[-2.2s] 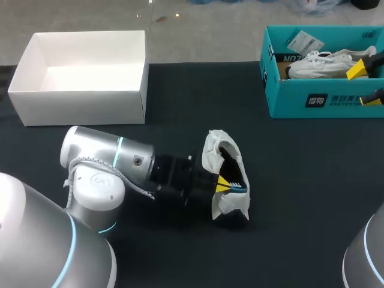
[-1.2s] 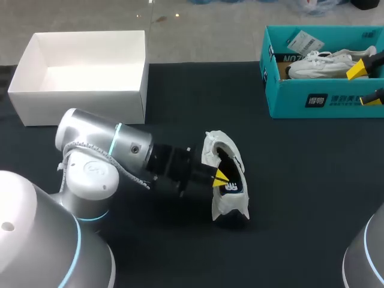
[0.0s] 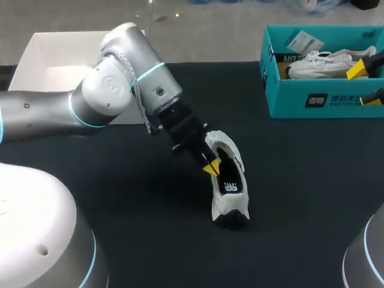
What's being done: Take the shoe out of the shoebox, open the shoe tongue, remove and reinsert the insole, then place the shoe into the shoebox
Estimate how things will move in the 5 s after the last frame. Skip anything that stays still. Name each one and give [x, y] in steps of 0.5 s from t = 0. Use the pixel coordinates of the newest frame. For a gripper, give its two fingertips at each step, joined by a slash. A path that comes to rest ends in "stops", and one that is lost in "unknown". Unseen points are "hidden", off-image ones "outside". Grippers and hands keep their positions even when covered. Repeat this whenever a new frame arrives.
robot's left gripper: [217, 175]/[217, 175] [217, 172]/[216, 172] [223, 182]/[222, 182] [233, 187]/[232, 187] [230, 194]/[230, 194] [232, 187]/[232, 187] [232, 192]/[231, 192] [234, 188]/[234, 188] [229, 194]/[229, 194] [231, 197]/[231, 197] [235, 195]/[235, 195]

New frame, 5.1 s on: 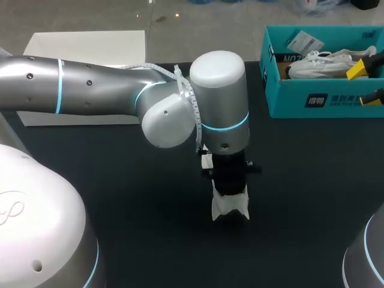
robot's left gripper: [235, 197]/[235, 197] [237, 199]/[237, 200] [231, 176]/[230, 176] [229, 172]/[227, 172] [240, 173]/[216, 174] [239, 165]/[208, 168] [230, 149]/[210, 153] [224, 160]/[223, 160] [225, 165]/[224, 166] [224, 157]/[223, 157] [224, 159]/[223, 159]

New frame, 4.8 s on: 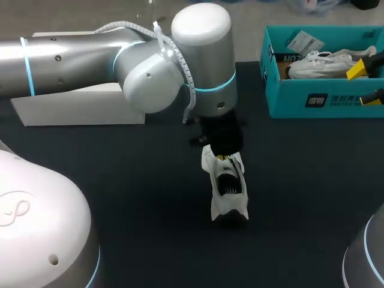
white sneaker with black heel: [227, 179] [227, 179] [227, 179] [227, 179] [227, 179] [227, 179] [227, 179] [227, 175] [229, 163] [230, 146] [230, 138]
robot's left gripper: [223, 157]/[223, 158] [223, 163]/[222, 163] [233, 164]/[232, 164] [229, 183]/[229, 184] [231, 185]/[230, 208] [234, 193]/[234, 224] [232, 202]/[233, 225] [233, 214]/[234, 220] [237, 203]/[237, 209] [238, 186]/[239, 192] [237, 184]/[237, 189]

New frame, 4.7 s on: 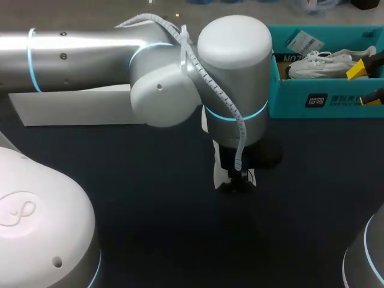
white sneaker with black heel: [230, 140] [230, 137] [233, 118] [231, 102] [183, 88] [127, 74] [96, 66] [89, 65] [77, 63] [53, 54] [37, 44]
robot's left gripper: [237, 184]/[238, 189] [240, 179]/[241, 185] [247, 149]/[249, 155] [246, 147]/[248, 152] [193, 127]/[194, 132] [133, 107]/[134, 112] [97, 95]/[97, 99] [88, 88]/[88, 92] [90, 88]/[91, 91] [53, 75]/[53, 78] [32, 65]/[32, 68]

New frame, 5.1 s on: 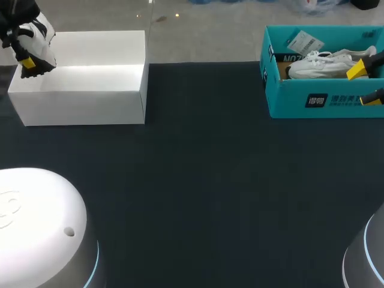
white sneaker with black heel: [34, 43] [34, 42] [40, 39] [48, 37] [59, 37] [71, 38] [71, 41] [72, 50] [65, 49] [67, 48] [77, 59]
robot's left gripper: [32, 63]/[31, 67] [31, 62]/[30, 65] [33, 58]/[32, 61] [28, 59]/[24, 62] [29, 54]/[24, 56] [28, 56]/[22, 58] [24, 53]/[19, 54] [23, 60]/[18, 60] [19, 55]/[13, 55] [22, 52]/[17, 52] [36, 63]/[31, 62]

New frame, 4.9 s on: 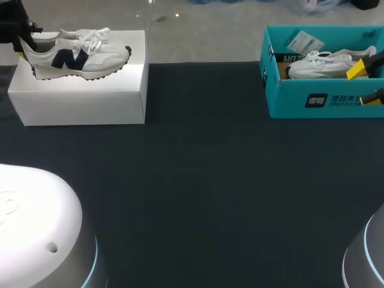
white sneaker with black heel: [76, 55] [82, 75] [83, 91] stops
robot's left gripper: [33, 59]/[29, 59] [40, 77]/[36, 77] [43, 95]/[39, 95] [48, 95]/[34, 94] [53, 65]/[26, 68] [49, 47]/[20, 50] stops
robot's right gripper: [348, 79]/[360, 101] [348, 79]/[360, 101] [348, 79]/[360, 101] [348, 79]/[360, 101] [348, 79]/[360, 101] [348, 79]/[360, 101] [353, 70]/[365, 91] [359, 50]/[373, 69] [359, 35]/[383, 48] [359, 36]/outside [353, 30]/[383, 35]

